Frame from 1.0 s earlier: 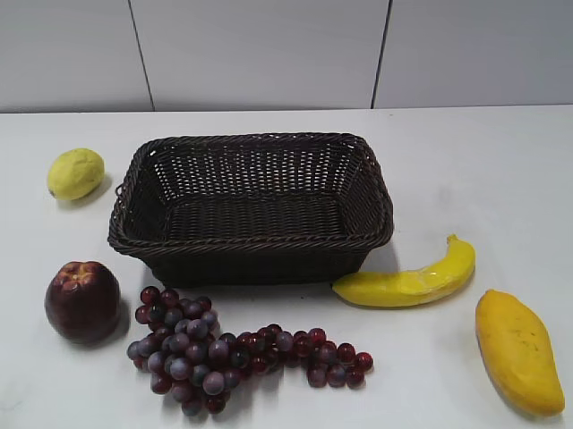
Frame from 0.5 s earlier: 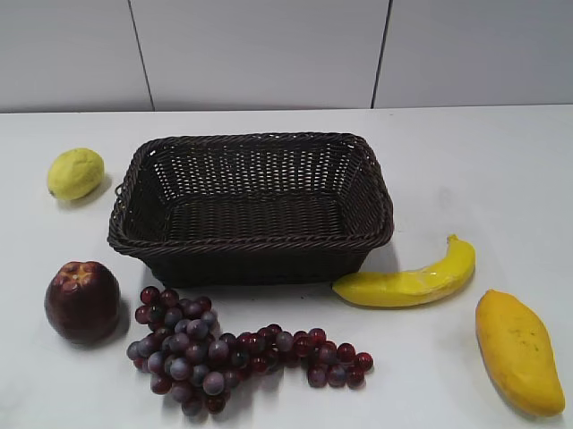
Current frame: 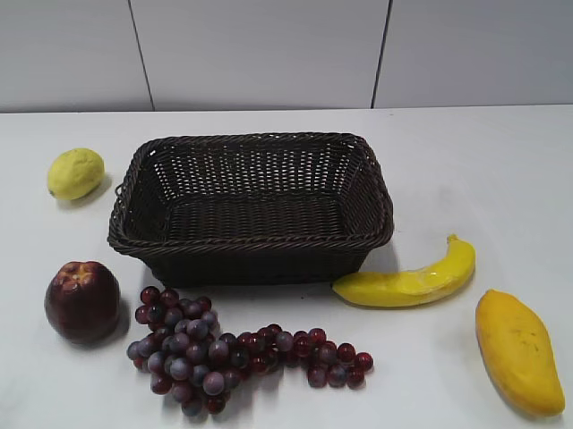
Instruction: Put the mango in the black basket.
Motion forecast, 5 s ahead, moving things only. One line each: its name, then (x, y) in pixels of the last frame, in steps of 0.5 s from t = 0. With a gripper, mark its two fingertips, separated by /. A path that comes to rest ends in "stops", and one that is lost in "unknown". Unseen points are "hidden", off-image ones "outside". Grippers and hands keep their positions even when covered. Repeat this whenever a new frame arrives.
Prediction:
orange-yellow mango: (519, 352) (519, 352) (519, 352) (519, 352) (523, 320) (527, 283) (528, 230) (424, 107) (303, 143) (263, 198) (260, 216)
robot's right gripper: outside outside (571, 360)/outside (530, 386)/outside (505, 376)/(567, 371) (503, 397)/(554, 393) (514, 286)/(567, 276) (415, 114)/(461, 109) (275, 185)/(312, 170) (265, 233)/(298, 213) (257, 227)/(299, 202)

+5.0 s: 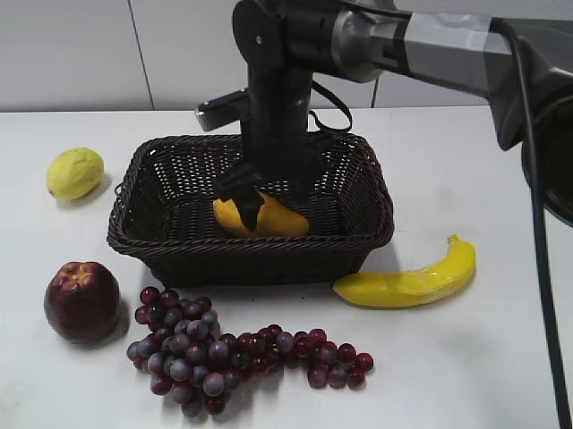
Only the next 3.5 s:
robot's right gripper: (254, 221)/(296, 197) (264, 120)/(309, 98) (434, 88)/(484, 80) (542, 142)/outside outside outside outside outside

